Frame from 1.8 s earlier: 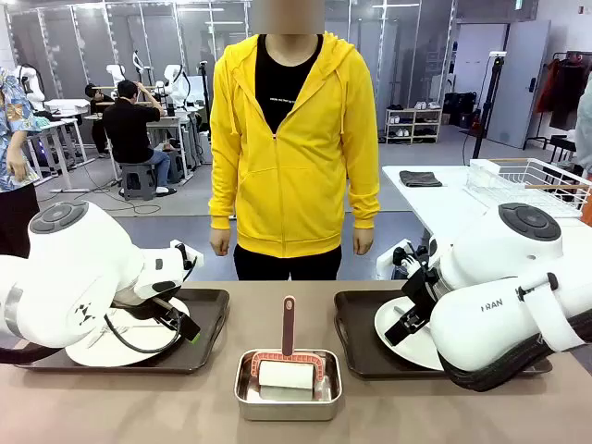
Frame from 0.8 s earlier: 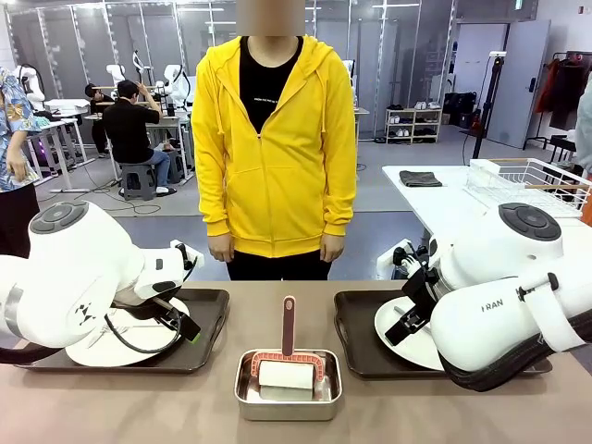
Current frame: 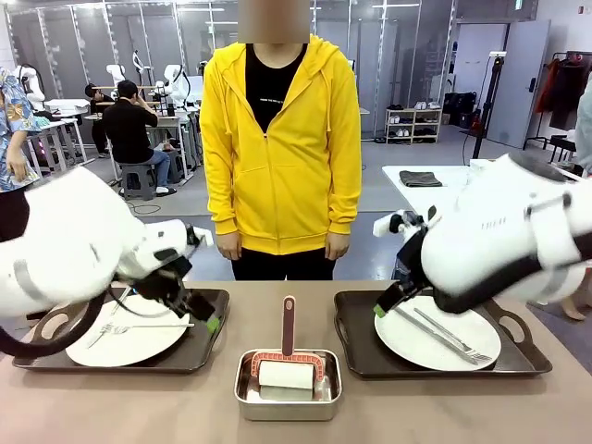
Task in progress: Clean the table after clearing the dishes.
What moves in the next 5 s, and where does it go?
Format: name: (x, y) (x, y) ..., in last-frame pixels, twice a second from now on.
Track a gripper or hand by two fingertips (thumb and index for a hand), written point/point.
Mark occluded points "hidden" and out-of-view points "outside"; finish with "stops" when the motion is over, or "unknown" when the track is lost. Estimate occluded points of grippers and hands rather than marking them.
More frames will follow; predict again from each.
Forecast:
dark brown tray: (442, 333) (442, 333) (442, 333) (442, 333) (442, 333) (442, 333) (442, 333) (442, 333) (442, 333) (411, 312) (368, 282)
white plate: (438, 333) (438, 333) (438, 333) (438, 333) (438, 333) (438, 333) (438, 333) (438, 333) (438, 333) (410, 310) (372, 278)
silver knife: (435, 335) (435, 335) (435, 335) (435, 335) (435, 335) (435, 335) (435, 335) (435, 335) (435, 335) (408, 311) (372, 280)
silver fork: (452, 336) (452, 336) (452, 336) (452, 336) (452, 336) (452, 336) (452, 336) (452, 336) (452, 336) (423, 311) (383, 277)
hand on the left: (240, 255)/(235, 260) (242, 255)/(237, 260) (243, 256)/(238, 261) (240, 256)/(235, 261) (228, 257)/(223, 261) (227, 262)/(222, 267) (239, 272)/(234, 278) (282, 286)/(275, 293) (330, 301)/(323, 309) (318, 292)/(314, 302) (290, 272)/(288, 283)
hand on the right: (327, 254)/(332, 259) (330, 256)/(334, 261) (331, 258)/(336, 262) (327, 256)/(332, 260) (316, 257)/(322, 261) (322, 253)/(327, 258) (377, 259)/(385, 264) (429, 277)/(442, 281) (473, 297)/(490, 300) (442, 277)/(457, 278) (389, 245)/(401, 245)
robot's left gripper: (211, 330)/(183, 315) (170, 278)/(156, 284) (65, 243)/(78, 270) outside outside outside stops
robot's right gripper: (411, 299)/(381, 316) (411, 276)/(393, 278) (478, 284)/(484, 258) (567, 290)/(576, 252) outside outside stops

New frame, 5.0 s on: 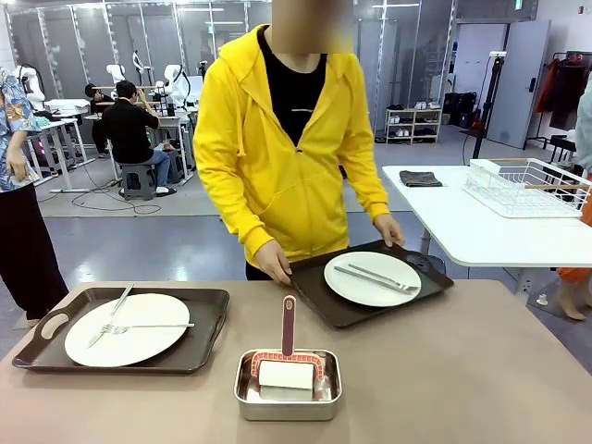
dark brown tray: (368, 282) (386, 245) (419, 210) (438, 197) (446, 198) stops
white plate: (372, 278) (388, 240) (418, 206) (435, 194) (442, 195) stops
silver knife: (372, 280) (388, 241) (414, 208) (429, 195) (437, 196) stops
silver fork: (383, 277) (395, 238) (419, 205) (434, 193) (441, 194) stops
hand on the left: (290, 272)/(288, 283) (325, 254)/(316, 259) (394, 221)/(388, 228) (429, 206)/(423, 215) (433, 207)/(427, 215) (422, 211)/(416, 219) (405, 216)/(399, 224) (400, 217)/(392, 225) (425, 205)/(419, 212) (446, 194)/(441, 202) (441, 164)/(437, 172)
hand on the right: (389, 245)/(401, 245) (382, 214)/(391, 211) (389, 188)/(397, 186) outside outside outside (398, 170)/(404, 172) (407, 172)/(415, 171) outside outside outside
robot's right gripper: outside outside outside outside (580, 248)/(584, 225) (482, 260)/(477, 264) (439, 282)/(433, 293) (442, 281)/(436, 291) (427, 274)/(424, 290) (366, 259)/(362, 278) (310, 265)/(305, 285)

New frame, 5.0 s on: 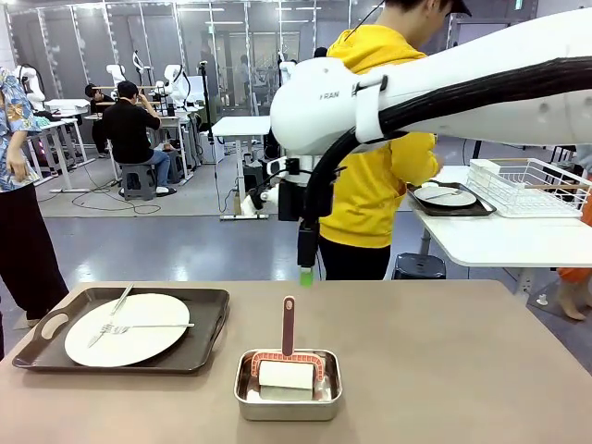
hand on the left: (441, 164)/(437, 172) (431, 167)/(427, 172) (426, 168)/(422, 172) outside outside outside outside outside outside outside outside
robot's right gripper: (310, 265)/(305, 285) (296, 270)/(290, 288) (297, 284)/(289, 301) (296, 295)/(286, 310) (295, 309)/(285, 324) (293, 315)/(282, 328) (294, 319)/(284, 330) (290, 322)/(280, 333) (288, 326)/(281, 335) (291, 329)/(285, 335) (289, 331)/(287, 333)

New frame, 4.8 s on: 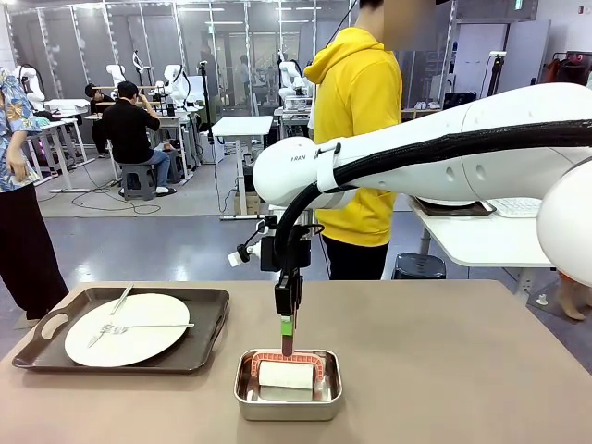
white plate: (445, 196) (445, 196) (445, 196) (445, 196) (445, 196) (445, 196) (443, 186) (441, 179) hidden hidden hidden
pink lint roller: (288, 352) (287, 350) (287, 348) (291, 319) (317, 296) (358, 277) (365, 288) (366, 297) (356, 305) (358, 315) (360, 320)
hand on the left: outside outside outside outside outside (469, 176)/(464, 184) (456, 175)/(452, 183) (448, 175)/(445, 182) outside outside outside
robot's right gripper: (290, 330)/(287, 335) (289, 330)/(287, 333) (288, 326)/(287, 328) (290, 303)/(288, 306) (323, 257)/(318, 259) (372, 255)/(364, 256) (383, 271)/(374, 271) (379, 270)/(370, 269) (371, 286)/(362, 284) (377, 297)/(369, 293) (376, 305)/(368, 301)

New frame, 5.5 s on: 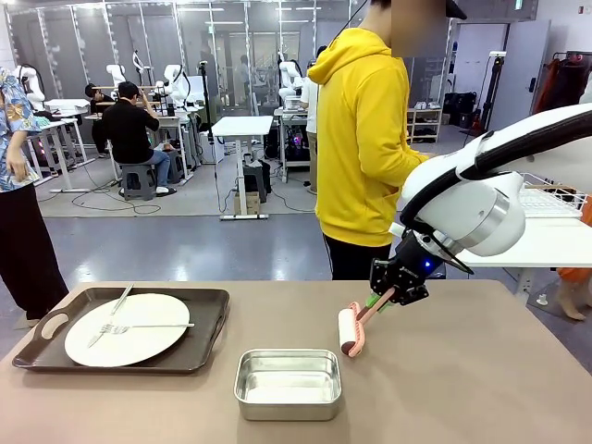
white plate: hidden hidden hidden (527, 110) hidden hidden hidden hidden hidden (546, 162) (546, 162)
pink lint roller: (361, 324) (370, 324) (380, 325) (396, 326) (419, 326) (427, 327) (432, 327) (436, 327) (443, 327) (460, 327) (478, 330)
hand on the left: (435, 155)/(438, 161) (465, 141)/(465, 149) (502, 122)/(497, 133) (532, 116)/(527, 127) (554, 129)/(556, 137) (520, 157)/(520, 164) (473, 189)/(469, 195) (426, 220)/(417, 227) (390, 242)/(377, 248) (390, 230)/(376, 237) (347, 235)/(336, 241)
hand on the right: outside outside outside (424, 164)/(432, 157) outside outside outside outside (417, 178)/(428, 174) (417, 163)/(429, 158) (393, 182)/(403, 181)
robot's right gripper: (378, 309)/(370, 305) (382, 309)/(374, 305) (390, 310)/(382, 305) (416, 310)/(407, 306) (438, 308)/(428, 306) (452, 307)/(442, 305) (452, 307)/(442, 305) (452, 307)/(442, 305) (452, 306)/(442, 304) (470, 306)/(460, 305) (504, 309)/(493, 310)

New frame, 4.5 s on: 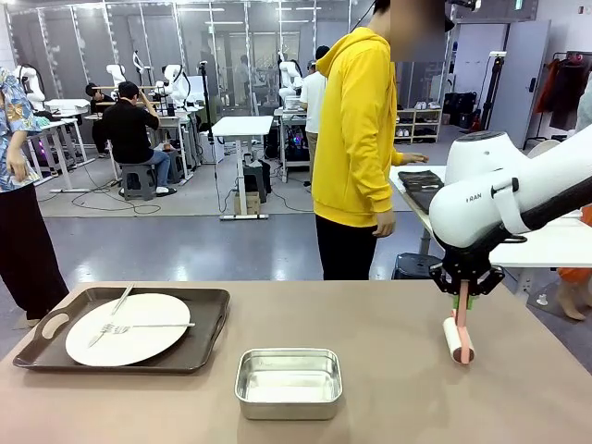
pink lint roller: (460, 327) (478, 330) (495, 332) (513, 335) (531, 337) (535, 311) (525, 256) (484, 257) (470, 259) stops
hand on the left: (390, 230)/(376, 237) (347, 235)/(336, 241) (304, 239)/(295, 245) (261, 243)/(254, 249) (218, 247)/(214, 254) (226, 248)/(223, 254) (242, 258)/(239, 262) (250, 263)/(246, 268) (236, 263)/(232, 269) (225, 266)/(221, 272) (226, 265)/(222, 271)
hand on the right: (417, 163)/(429, 158) (393, 182)/(403, 181) (368, 202)/(376, 203) (344, 221)/(350, 226) (319, 240)/(323, 248) (314, 247)/(318, 255) (330, 256)/(333, 263) (344, 265)/(346, 272) (339, 267)/(342, 273) (326, 265)/(328, 271) (325, 264)/(327, 270)
robot's right gripper: (470, 306)/(460, 305) (504, 309)/(493, 310) (531, 313)/(520, 314) (531, 313)/(520, 314) (531, 313)/(520, 314) (533, 304)/(522, 305) (546, 219)/(533, 220) (490, 229)/(481, 232) (479, 233)/(471, 237) stops

